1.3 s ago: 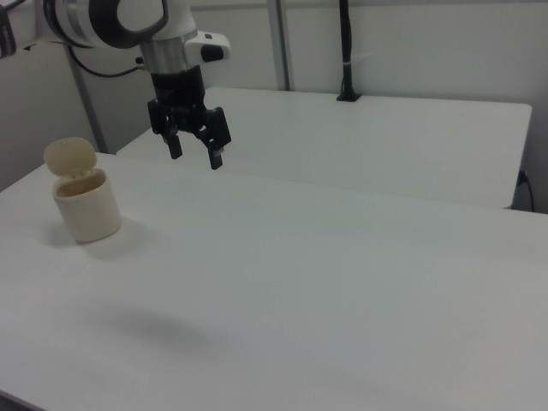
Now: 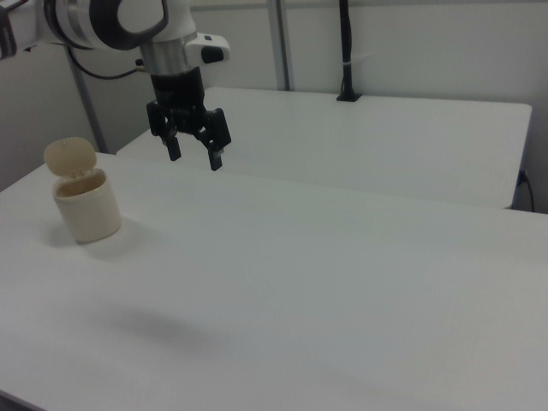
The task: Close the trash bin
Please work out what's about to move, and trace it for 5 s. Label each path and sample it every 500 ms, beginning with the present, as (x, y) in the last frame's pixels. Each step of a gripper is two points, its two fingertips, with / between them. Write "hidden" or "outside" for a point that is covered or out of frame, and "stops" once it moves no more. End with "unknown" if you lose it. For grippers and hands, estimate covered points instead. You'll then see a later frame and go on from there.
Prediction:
beige trash bin lid: (70, 157) (70, 157) (70, 157) (70, 157) (70, 157) (70, 157) (70, 157) (70, 157) (71, 160) (73, 164) (75, 172)
gripper: (217, 168)/(180, 160) (214, 168)/(176, 160) (213, 171)/(175, 163) (190, 176)/(152, 174) (154, 171)/(121, 174) (121, 160)/(112, 161) (89, 137)/(85, 138) (70, 128)/(70, 128) (72, 138)/(72, 138) (72, 143)/(72, 143) (75, 165)/(75, 165)

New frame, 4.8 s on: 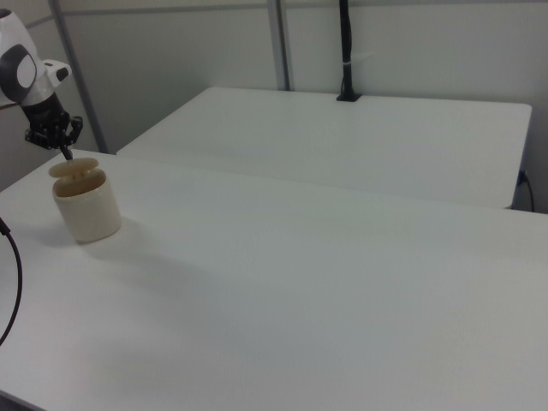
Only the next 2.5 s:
beige trash bin lid: (74, 167) (78, 179) stops
gripper: (71, 157)/(71, 157) (85, 180)/(85, 180) (87, 188)/(87, 188) (87, 175)/(86, 175) (138, 154)/(119, 154) (206, 172)/(168, 163)

